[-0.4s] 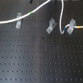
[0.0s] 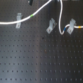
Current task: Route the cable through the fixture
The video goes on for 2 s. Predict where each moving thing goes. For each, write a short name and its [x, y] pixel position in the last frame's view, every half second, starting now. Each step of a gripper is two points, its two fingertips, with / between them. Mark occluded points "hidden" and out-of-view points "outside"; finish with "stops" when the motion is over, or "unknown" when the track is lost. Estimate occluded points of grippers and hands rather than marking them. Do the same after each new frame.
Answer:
white cable with colored bands: [50, 1] [47, 2] [45, 4] [44, 6] [43, 7]
robot gripper: [58, 1]/[59, 0] [52, 5]/[53, 3] [48, 8]/[50, 6] [46, 10]/[47, 8] [44, 12]/[45, 10]

